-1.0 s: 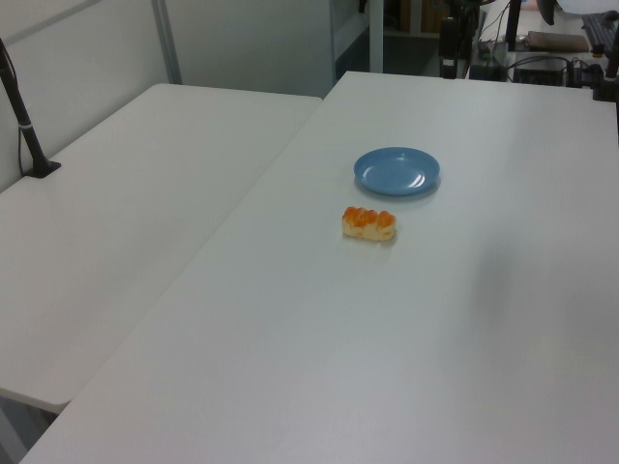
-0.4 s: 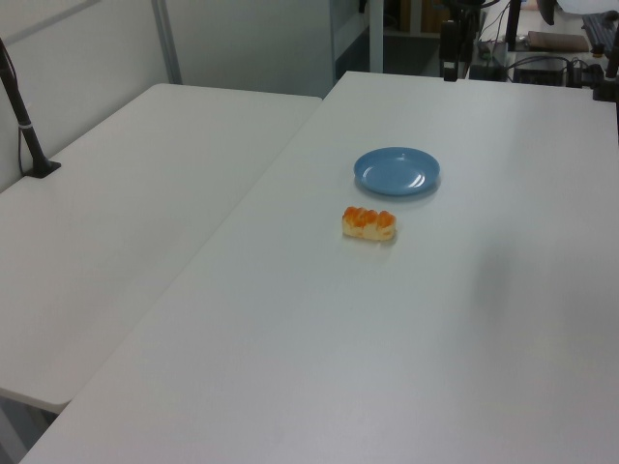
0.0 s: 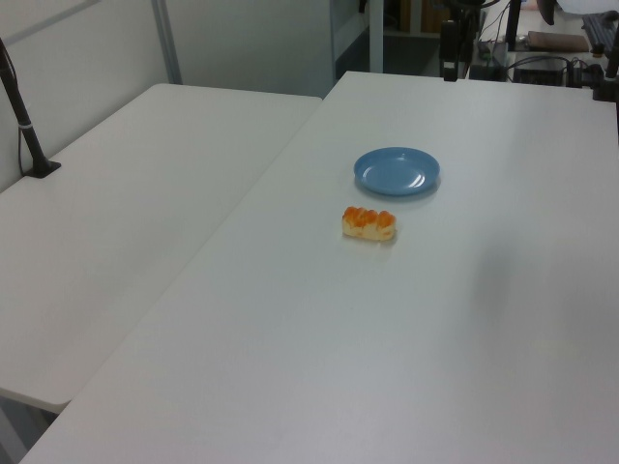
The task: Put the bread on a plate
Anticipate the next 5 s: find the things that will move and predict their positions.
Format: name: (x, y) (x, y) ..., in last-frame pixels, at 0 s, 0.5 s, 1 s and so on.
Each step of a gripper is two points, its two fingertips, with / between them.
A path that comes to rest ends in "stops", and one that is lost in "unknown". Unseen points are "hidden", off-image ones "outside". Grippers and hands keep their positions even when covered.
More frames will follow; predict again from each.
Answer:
orange-topped bread loaf: (368, 224) (368, 224) (368, 224) (368, 224) (368, 224) (368, 224) (369, 224) (369, 220) (373, 196) (396, 162) (399, 175)
gripper: (465, 62)/(450, 80) (465, 63)/(450, 82) (457, 71)/(442, 90) (417, 118)/(403, 139) (383, 172)/(371, 195) (379, 209)/(368, 233) (379, 212)/(368, 234) (378, 219)/(370, 234) (377, 195)/(370, 208) (405, 156)/(401, 168) (405, 153)/(398, 171)

